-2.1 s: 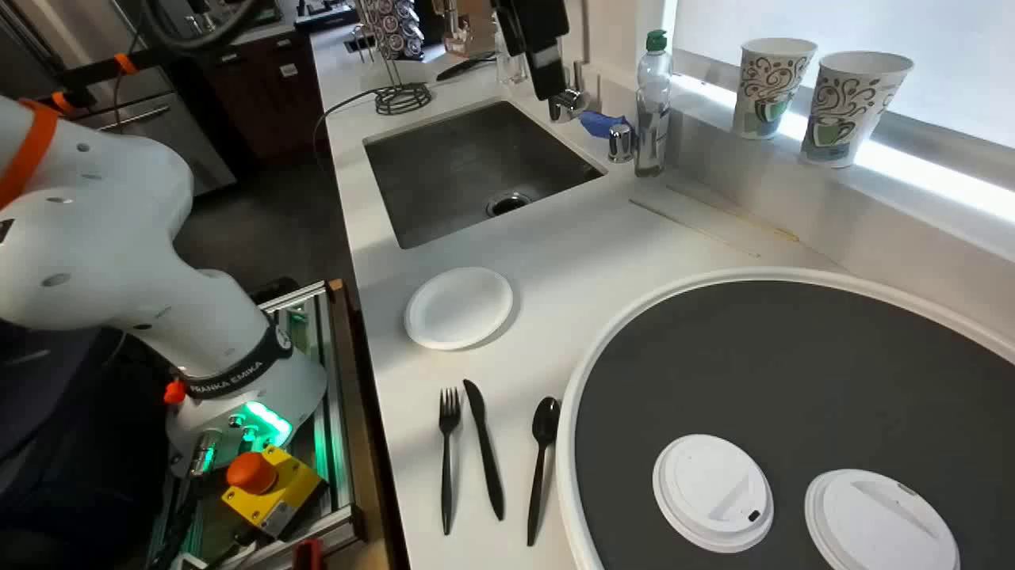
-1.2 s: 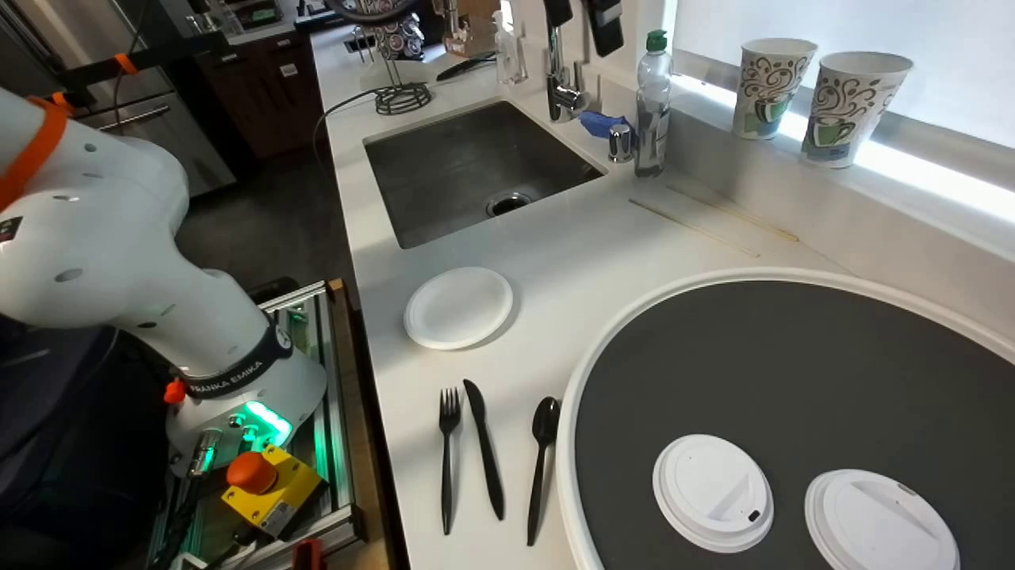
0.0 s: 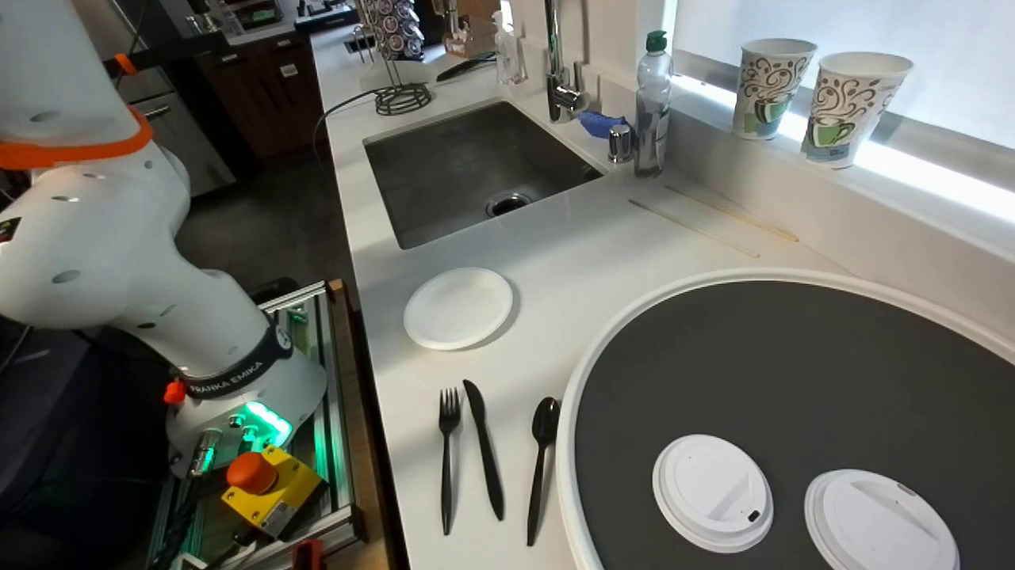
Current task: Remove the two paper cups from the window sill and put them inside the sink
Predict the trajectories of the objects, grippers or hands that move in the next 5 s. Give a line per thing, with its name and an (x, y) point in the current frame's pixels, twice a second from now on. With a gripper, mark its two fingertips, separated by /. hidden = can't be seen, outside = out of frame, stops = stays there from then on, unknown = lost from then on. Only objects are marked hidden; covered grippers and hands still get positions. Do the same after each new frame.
gripper: outside outside outside outside outside/(766, 1) outside/(766, 1) outside/(766, 1) outside/(766, 1) outside/(766, 1) outside/(766, 1) outside/(757, 4)

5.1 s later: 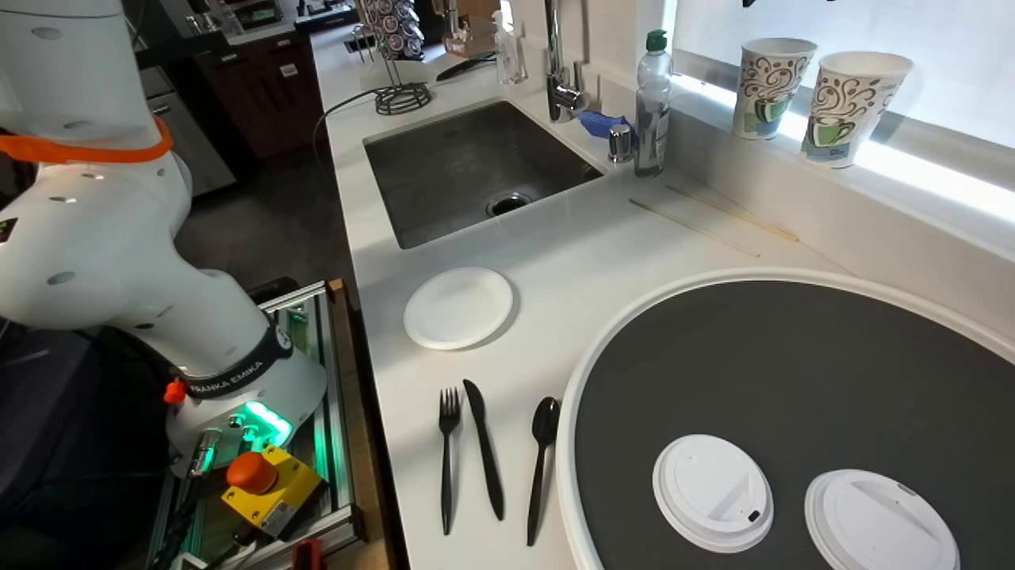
patterned paper cup: (771, 89) (771, 89) (771, 89) (771, 89) (771, 89) (770, 89) (770, 90) (772, 89) (778, 85) (787, 78) (805, 50)
patterned paper cup: (850, 108) (850, 108) (850, 108) (850, 108) (850, 108) (848, 107) (841, 105) (829, 102) (837, 96) (849, 86) (873, 54)
gripper: outside/(755, 5) (850, 1)/(770, 13) (861, 16)/(780, 27) (858, 30)/(779, 38) (852, 46)/(776, 52) (843, 63)/(775, 65) (815, 78)/(790, 78) (809, 71)/(804, 71) (812, 70)/(809, 70) (825, 59)/(821, 59) (852, 21)/(847, 22)

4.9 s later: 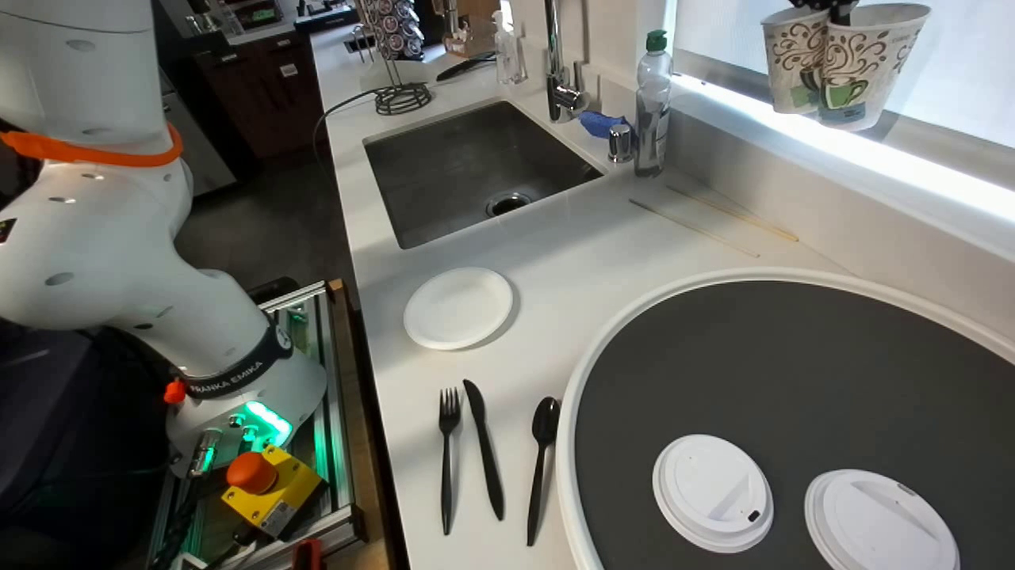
patterned paper cup: (801, 60) (817, 23) (782, 3) (729, 3) (656, 10) (640, 14) (639, 14) (639, 14) (639, 14) (606, 7) (553, 10)
patterned paper cup: (866, 65) (893, 25) (854, 3) (796, 4) (716, 15) (699, 20) (698, 21) (698, 21) (698, 21) (659, 11) (600, 15)
gripper: (841, 36)/(837, 36) outside outside outside outside outside outside outside outside outside outside

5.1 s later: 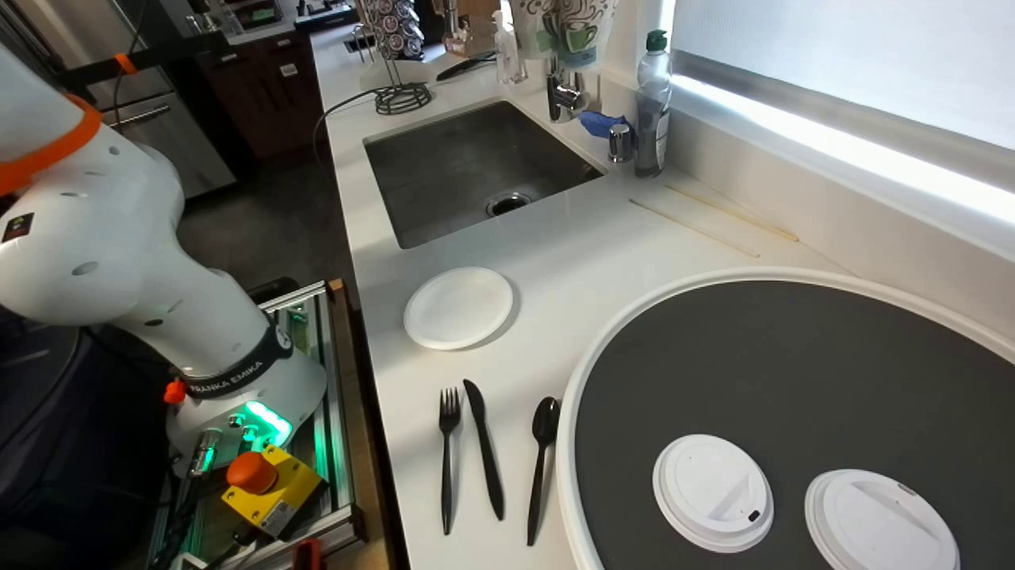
patterned paper cup: (536, 13) (503, 51) (503, 64) (500, 77) (496, 91) (494, 105) (506, 120) (507, 123) (506, 145) (510, 161) (517, 182)
patterned paper cup: (582, 17) (549, 60) (547, 73) (541, 87) (534, 101) (529, 115) (538, 128) (539, 130) (536, 154) (538, 169) (544, 190)
gripper: outside (528, 38)/(525, 38) (528, 51)/(526, 50) (527, 51)/(524, 51) (504, 70)/(501, 70) (514, 97)/(512, 97) (524, 108)/(521, 108) (524, 110)/(522, 110) (522, 135)/(520, 134) (525, 152)/(523, 151) (532, 173)/(530, 172)

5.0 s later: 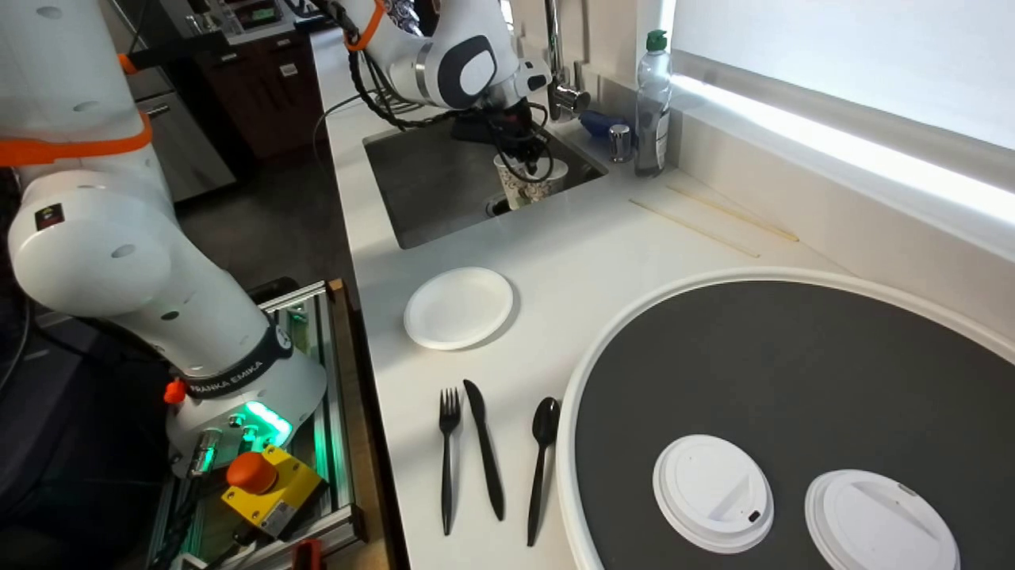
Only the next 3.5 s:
gripper: (532, 173)/(530, 172) (539, 183)/(538, 183) (544, 190)/(542, 190) (544, 190)/(543, 189) (553, 196)/(537, 193) (565, 185)/(534, 181) (568, 168)/(536, 165) (565, 151)/(532, 148)

